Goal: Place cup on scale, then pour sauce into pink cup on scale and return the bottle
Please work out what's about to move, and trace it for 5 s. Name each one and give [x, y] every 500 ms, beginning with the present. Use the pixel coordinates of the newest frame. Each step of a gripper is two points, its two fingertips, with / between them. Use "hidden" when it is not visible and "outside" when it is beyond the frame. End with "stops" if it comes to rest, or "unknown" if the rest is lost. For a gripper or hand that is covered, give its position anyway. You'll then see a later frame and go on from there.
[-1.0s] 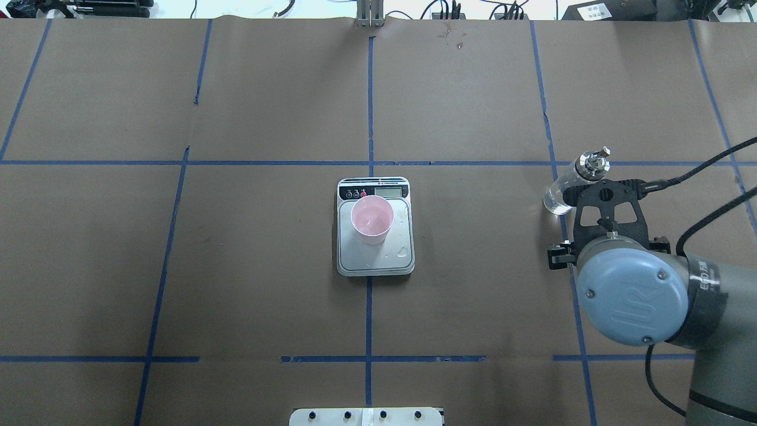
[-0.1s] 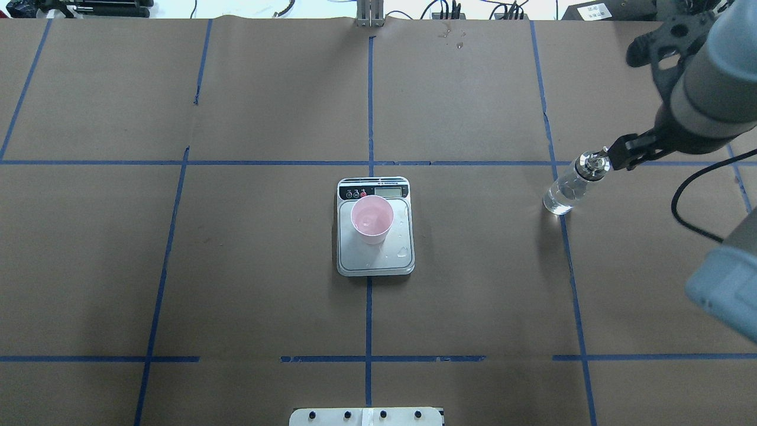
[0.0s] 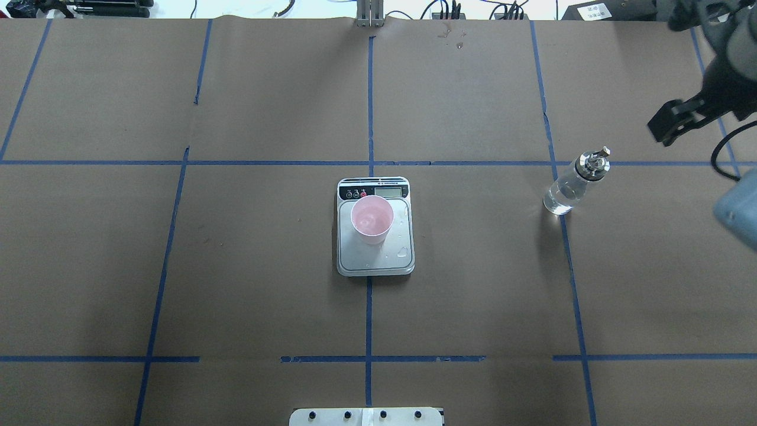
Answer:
robot's right gripper: [657, 144]/[726, 120] [755, 108]/outside outside outside outside outside outside outside outside outside outside

